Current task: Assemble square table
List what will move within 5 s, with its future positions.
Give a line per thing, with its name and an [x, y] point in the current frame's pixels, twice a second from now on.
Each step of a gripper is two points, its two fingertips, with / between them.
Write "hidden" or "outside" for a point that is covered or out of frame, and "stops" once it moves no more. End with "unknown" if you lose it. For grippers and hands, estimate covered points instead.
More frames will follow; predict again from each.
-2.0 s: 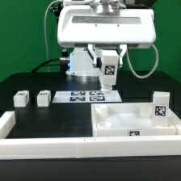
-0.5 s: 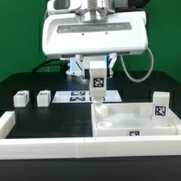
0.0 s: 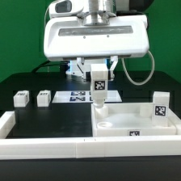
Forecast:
white table leg with tags: [99, 85] [102, 96] [104, 103] [106, 109] [101, 109] [93, 110] stops
white table leg with tags: [161, 111] [161, 111] [160, 111] [159, 110] [155, 111] [150, 114] stops
white square tabletop: [133, 121] [133, 121] [132, 121] [131, 120] [126, 121] [122, 122] stops
gripper: [90, 81]/[105, 80] [93, 91]/[108, 91] [96, 99]/[110, 99] [97, 105]/[112, 104] [94, 104]/[108, 104] [86, 105]/[101, 106] [79, 106]/[108, 106] [78, 102]/[110, 102] [75, 91]/[108, 90] [83, 99]/[116, 95] [83, 100]/[117, 96]

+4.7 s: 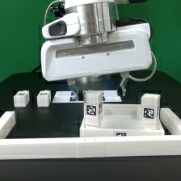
white table leg with tags: [93, 111] [93, 111] [93, 111] [93, 111] [93, 111] [93, 111] [94, 111] [98, 111] [105, 111] [107, 111] [107, 111]
white table leg with tags: [150, 114] [150, 114] [150, 114] [150, 114] [150, 114] [151, 114] [152, 113] [154, 110] [154, 107] stops
gripper: [83, 100]/[117, 96] [82, 100]/[116, 97] [77, 101]/[110, 99] [77, 101]/[110, 99] [78, 102]/[111, 100] [86, 103]/[100, 102] [87, 103]/[101, 103] [93, 102]/[103, 104] [102, 102]/[108, 104] [100, 101]/[120, 104] [97, 102]/[127, 101]

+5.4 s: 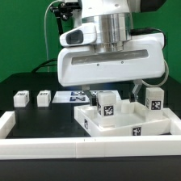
white table leg with tags: [107, 111] [107, 111] [109, 111] [111, 111] [116, 111] [121, 111] [125, 112] [128, 112] stops
white table leg with tags: [154, 106] [154, 106] [153, 104] [151, 103] [144, 99] [141, 98] [139, 97] [138, 97] stops
white square tabletop: [121, 119] [120, 119] [118, 118] [117, 118] [110, 117] [108, 118] stops
gripper: [97, 105]/[129, 102] [94, 106]/[125, 101] [102, 104]/[116, 102] [101, 104]/[116, 103] [109, 104]/[123, 105] [120, 103]/[129, 106] [120, 102]/[132, 106] [115, 103]/[144, 104] [116, 103]/[149, 102] [112, 106]/[142, 102] [120, 105]/[135, 103]

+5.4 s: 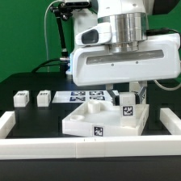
white table leg with tags: [128, 111] [130, 111] [134, 112] [136, 112] [137, 112] [137, 112] [137, 112] [138, 112] [139, 112] [137, 111] [137, 111]
white table leg with tags: [138, 96] [147, 98] [150, 97] stops
white square tabletop: [107, 118] [114, 118] [117, 118] stops
gripper: [120, 105]/[135, 103] [122, 103]/[135, 104] [129, 103]/[139, 105] [133, 102]/[138, 105] [130, 101]/[144, 106] [125, 102]/[152, 104] [122, 103]/[155, 102] [123, 104]/[155, 101] [131, 103]/[146, 102] [131, 102]/[146, 102] [133, 102]/[147, 104]

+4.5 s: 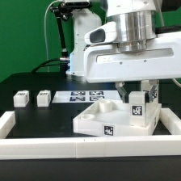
white table leg with tags: [137, 111] [137, 111] [131, 111] stops
gripper: [131, 102]/[146, 102] [133, 102]/[147, 104] [126, 102]/[138, 104] [122, 101]/[143, 104] [123, 97]/[149, 100] [124, 93]/[153, 95] [105, 74]/[133, 73] [105, 76]/[134, 75] [90, 80]/[116, 80] [85, 94]/[109, 95] [85, 93]/[109, 95]

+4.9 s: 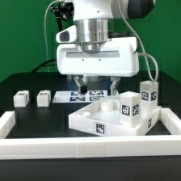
white table leg with tags: [130, 111] [133, 110] [137, 109] [139, 109] [139, 109] [140, 108] [142, 107] [144, 106] [144, 105] stops
white table leg with tags: [149, 98] [145, 96] [140, 95] [138, 95] [138, 95] [135, 94] [130, 94] [127, 94] [125, 94] [123, 93] [122, 93]
gripper: [86, 93]/[109, 95] [80, 101]/[102, 104] [77, 105]/[99, 109] [92, 93]/[116, 94] [76, 88]/[101, 88] [76, 98]/[102, 99] [74, 97]/[100, 98] [73, 87]/[100, 86] [63, 93]/[90, 94] [64, 94]/[91, 94] [70, 105]/[98, 105]

